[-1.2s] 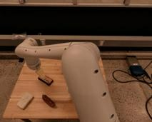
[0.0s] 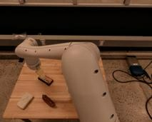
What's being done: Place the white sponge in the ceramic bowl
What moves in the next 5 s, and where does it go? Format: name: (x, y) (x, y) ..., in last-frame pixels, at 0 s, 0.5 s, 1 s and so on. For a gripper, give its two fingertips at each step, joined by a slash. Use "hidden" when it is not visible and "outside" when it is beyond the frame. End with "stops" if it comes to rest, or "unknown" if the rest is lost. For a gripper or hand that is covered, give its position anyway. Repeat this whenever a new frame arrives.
white sponge: (25, 101) (25, 101) (25, 101) (25, 101) (25, 101) (25, 101) (25, 101) (25, 101) (25, 101) (27, 100) (31, 92)
robot's right gripper: (43, 79)/(31, 71) (43, 79)/(31, 71) (43, 79)/(31, 71) (42, 80)/(29, 72) (36, 88)/(22, 81) (35, 97)/(20, 91) (34, 102)/(19, 96) (32, 104)/(17, 98) (33, 104)/(18, 100) (31, 102)/(25, 100) (28, 96)/(27, 95)

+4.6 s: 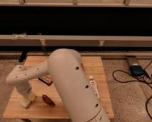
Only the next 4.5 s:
white sponge: (28, 100) (32, 91) (37, 81) (46, 69) (54, 64) (61, 60) (66, 61) (69, 62) (72, 66) (74, 69)
robot's right gripper: (31, 101)/(26, 99) (29, 94)/(28, 94) (36, 83)/(35, 82) (47, 70)/(46, 70) (54, 64)/(54, 63) (63, 62)/(62, 61) (68, 65)/(65, 61) (74, 69)/(66, 60) (75, 69)/(67, 60) (73, 69)/(65, 59)

